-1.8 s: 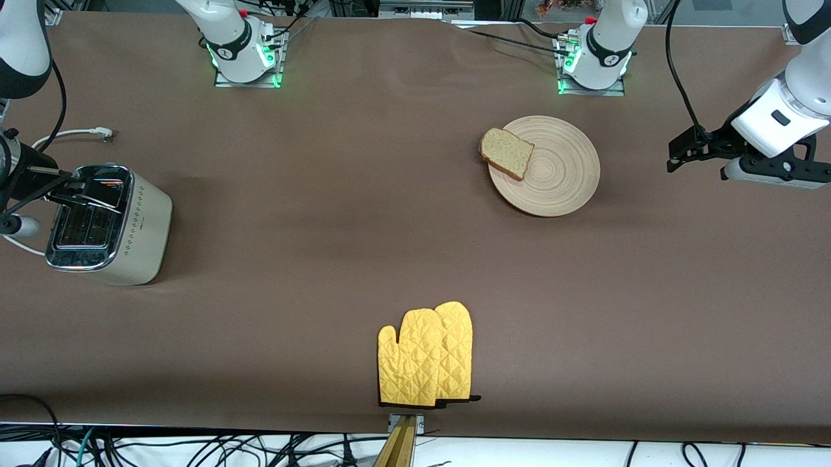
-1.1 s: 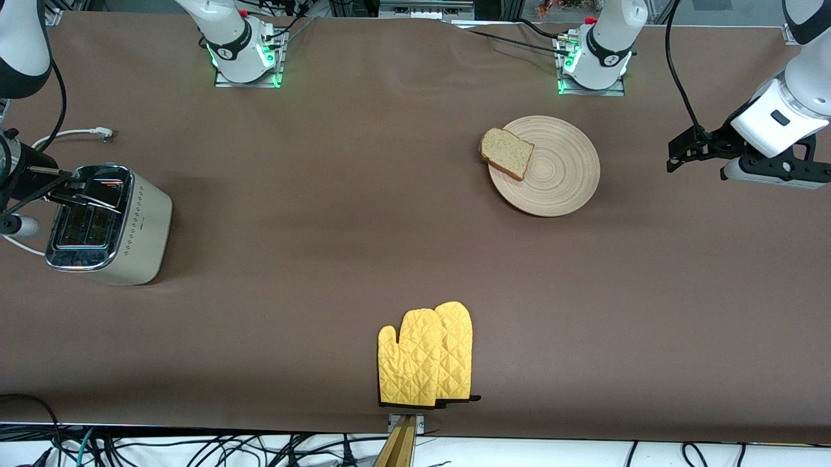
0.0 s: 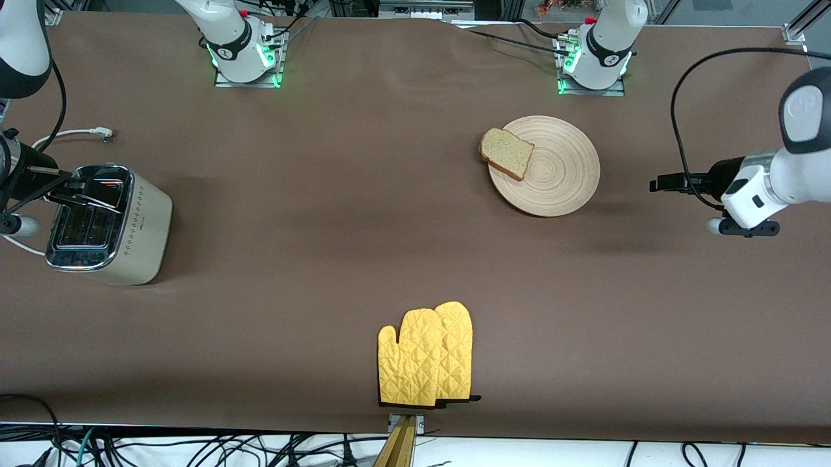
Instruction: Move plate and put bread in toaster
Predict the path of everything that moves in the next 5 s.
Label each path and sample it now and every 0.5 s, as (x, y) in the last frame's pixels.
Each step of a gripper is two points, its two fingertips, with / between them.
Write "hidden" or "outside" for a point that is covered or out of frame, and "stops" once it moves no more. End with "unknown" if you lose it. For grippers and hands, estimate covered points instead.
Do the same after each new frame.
round wooden plate: (544, 166) (544, 166) (544, 166) (544, 166) (544, 164) (544, 162) (528, 184) (470, 216) (426, 221) stops
slice of bread: (506, 153) (506, 153) (506, 153) (507, 153) (507, 152) (508, 150) (490, 174) (433, 208) (392, 214) stops
robot's left gripper: (652, 185)/(687, 188) (646, 179)/(659, 186) (612, 174)/(612, 186) (593, 167)/(594, 183) (586, 172)/(587, 178) (585, 175)/(585, 177) (579, 192)/(579, 194) (521, 220)/(522, 221) (470, 220)/(471, 222) (480, 221)/(487, 230) (533, 216)/(548, 237)
robot's right gripper: (77, 203)/(122, 208) (77, 203)/(122, 208) (75, 203)/(121, 208) (74, 203)/(120, 208) (74, 203)/(120, 208) (74, 203)/(120, 208) (75, 204)/(122, 208) (82, 206)/(129, 209) (114, 215)/(158, 216) (169, 224)/(205, 225) (243, 236)/(275, 237)

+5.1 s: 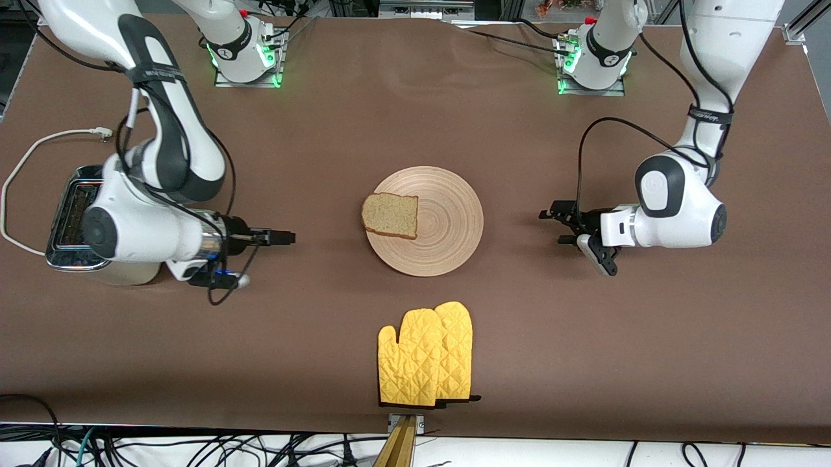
slice of bread: (390, 215) (390, 215) (390, 215) (390, 215) (390, 215) (390, 215) (389, 215) (389, 214) (366, 215) (305, 210) (211, 195)
robot's left gripper: (541, 215)/(558, 237) (571, 210)/(601, 229) (587, 173)/(632, 178) (680, 150)/(736, 153) (700, 160)/(754, 161) (688, 160)/(740, 163) (685, 161)/(737, 164) stops
robot's right gripper: (259, 236)/(291, 238) (318, 235)/(350, 237) (350, 227)/(381, 231) (353, 220)/(384, 223) (351, 215)/(382, 218) (357, 212)/(377, 214) (361, 212)/(373, 213) (366, 211)/(369, 211) (352, 209)/(354, 209) (290, 201)/(293, 201) (185, 188)/(188, 188)

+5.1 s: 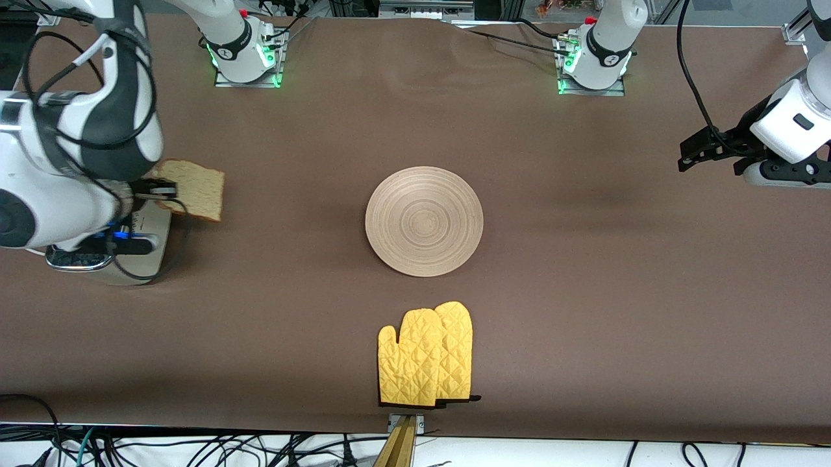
slice of bread: (186, 189) (112, 188) (75, 198) (70, 213) (75, 215) (83, 218) hidden hidden hidden (99, 217) (99, 217)
robot's right gripper: (159, 183)/(162, 183) (78, 171)/(82, 171) (29, 185)/(33, 185) (32, 202)/(36, 203) (36, 210)/(40, 210) (47, 215)/(50, 215) (62, 213)/(66, 213) (87, 217)/(90, 218) (72, 216)/(102, 220) (56, 219)/(107, 224) (100, 228)/(148, 228)

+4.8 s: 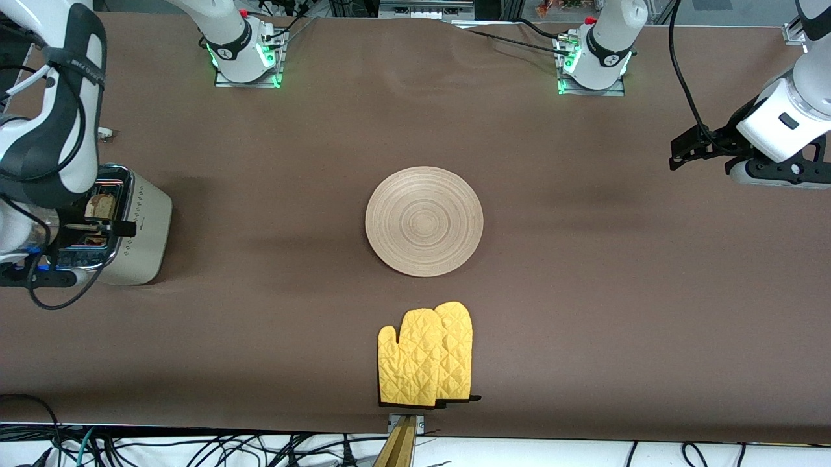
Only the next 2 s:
robot's right gripper: (85, 227)/(133, 229) (123, 224)/(171, 218) (86, 215)/(135, 209) (61, 196)/(111, 191) (55, 185)/(106, 182)

